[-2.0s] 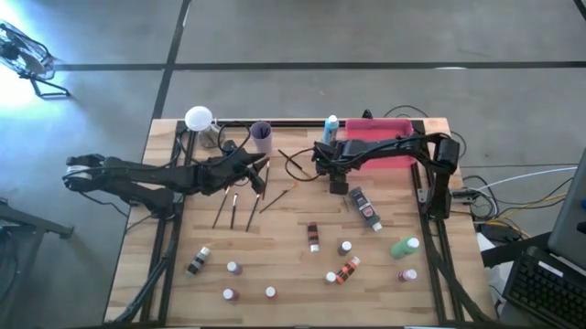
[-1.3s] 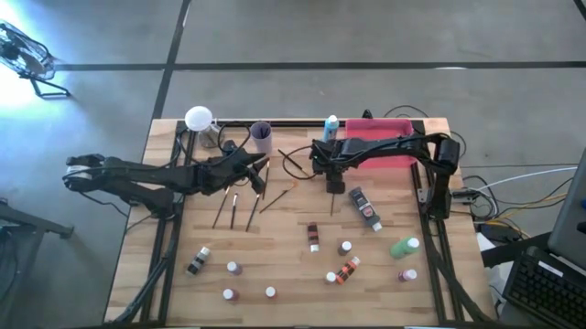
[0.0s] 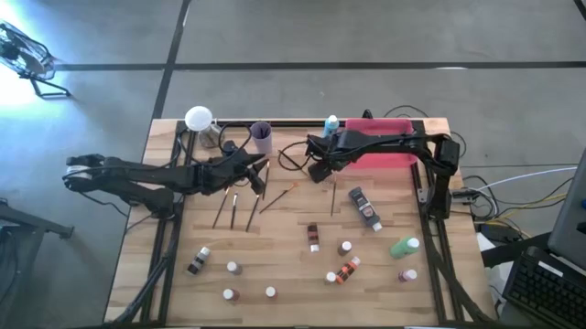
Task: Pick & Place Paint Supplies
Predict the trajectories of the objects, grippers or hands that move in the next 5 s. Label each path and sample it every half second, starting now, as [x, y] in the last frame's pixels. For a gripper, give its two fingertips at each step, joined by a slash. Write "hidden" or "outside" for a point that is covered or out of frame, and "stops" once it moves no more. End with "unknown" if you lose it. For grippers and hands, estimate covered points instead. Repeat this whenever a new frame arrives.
robot's left gripper: [265, 155]/[269, 159] [264, 149]/[268, 153] [264, 140]/[268, 145] [264, 139]/[268, 143] [264, 139]/[268, 143] [264, 139]/[268, 144] [264, 139]/[268, 144] [264, 139]/[268, 143] [264, 139]/[268, 143] [264, 139]/[268, 144] [268, 145]/[272, 149]
robot's right gripper: [327, 169]/[335, 165] [330, 171]/[339, 170] [330, 169]/[340, 169] [329, 172]/[336, 172] [331, 173]/[337, 173] [331, 175]/[338, 174] [331, 177]/[337, 177] [334, 178]/[336, 178] stops

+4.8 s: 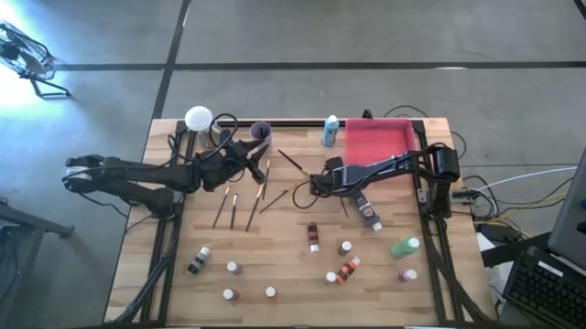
thin black paintbrush: [342, 200] [342, 200] [341, 196] [331, 186] [322, 186] [319, 186] [317, 186] [317, 186] [317, 186] [315, 183] [309, 161]
robot's left gripper: [264, 140]/[268, 144] [275, 149]/[278, 154] [293, 158]/[294, 163] [298, 165]/[298, 170] [308, 174]/[307, 178] [311, 178]/[309, 183] [313, 176]/[311, 181] [314, 176]/[312, 181] [313, 178]/[313, 178] [313, 177]/[313, 178] [310, 165]/[310, 165]
robot's right gripper: [333, 176]/[333, 176] [331, 176]/[331, 176] [329, 171]/[329, 171] [319, 164]/[319, 164] [313, 168]/[313, 168] [309, 172]/[309, 172] [308, 173]/[308, 173] [308, 173]/[308, 173] [308, 173]/[308, 173] [312, 170]/[312, 170] [347, 165]/[350, 163]

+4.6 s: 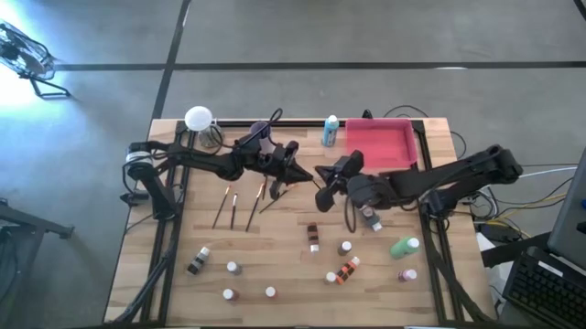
thin black paintbrush: [315, 183] [308, 156] [271, 117] [258, 109] [258, 115] [258, 120] hidden hidden hidden hidden [262, 134]
robot's left gripper: [313, 177]/[313, 177] [307, 155]/[307, 155] [266, 108]/[267, 108] [259, 106]/[259, 106] [255, 120]/[255, 120] [260, 123]/[260, 123] [264, 128]/[264, 129] [263, 127]/[265, 129] [263, 118]/[267, 123] [254, 106]/[259, 111] [261, 149]/[262, 156]
robot's right gripper: [317, 168]/[317, 168] [353, 166]/[356, 163] [368, 163]/[373, 157] [386, 164]/[394, 159] [392, 160]/[399, 157] [392, 159]/[394, 157] [392, 159]/[394, 158] [390, 159]/[393, 157] [389, 159]/[394, 156] stops

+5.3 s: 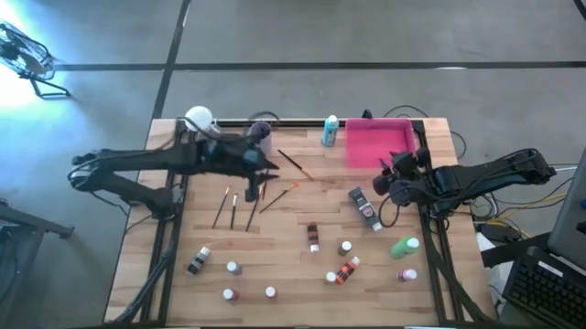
thick black paintbrush: [296, 164] hidden hidden hidden hidden hidden hidden [306, 172] [316, 170] [305, 144] [289, 130]
robot's left gripper: [279, 169]/[280, 176] [303, 174]/[301, 181] [312, 175]/[309, 180] [311, 172]/[309, 177] [312, 174]/[310, 179] [310, 173]/[308, 178] [310, 175]/[309, 175] [312, 173]/[312, 173] [335, 172]/[335, 172] [326, 139]/[326, 139] [285, 101]/[286, 101]

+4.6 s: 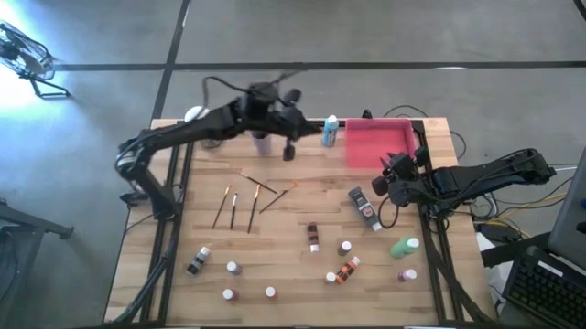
thick black paintbrush: [302, 137] [286, 128] [270, 120] [261, 116] [264, 121] [267, 126] [267, 129] stops
robot's left gripper: [319, 128]/[319, 129] [278, 97]/[278, 97] [266, 95]/[266, 95] [259, 99]/[260, 100] [269, 107]/[269, 107] [273, 115]/[273, 115] [272, 117]/[274, 118] [268, 108]/[271, 111] [269, 118]/[270, 122] [275, 149]/[275, 153] [276, 152]/[277, 157]
robot's right gripper: [381, 158]/[387, 154] [380, 158]/[387, 153] [381, 156]/[386, 153] [382, 154]/[386, 152] [382, 152]/[386, 149] [381, 153]/[387, 149] [381, 152]/[386, 149] [382, 152]/[386, 150] [361, 149]/[367, 144] [340, 138]/[348, 130] [330, 133]/[341, 123]

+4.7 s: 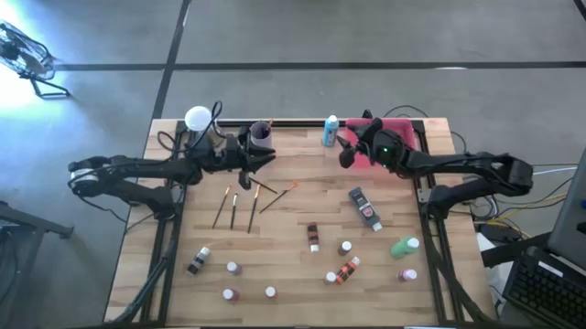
light blue paint bottle: [331, 131] [331, 131] [331, 131] [331, 130] [331, 130] [331, 130] [331, 130] [331, 129] [343, 122] [376, 122] [398, 127]
robot's right gripper: [335, 136]/[345, 126] [330, 131]/[342, 122] [328, 127]/[340, 117] [324, 122]/[335, 115] [325, 122]/[336, 114] [325, 122]/[336, 114] [327, 120]/[334, 116] [328, 119]/[333, 116] [336, 111]/[341, 108] [377, 111]/[384, 109] [400, 116]/[406, 116]

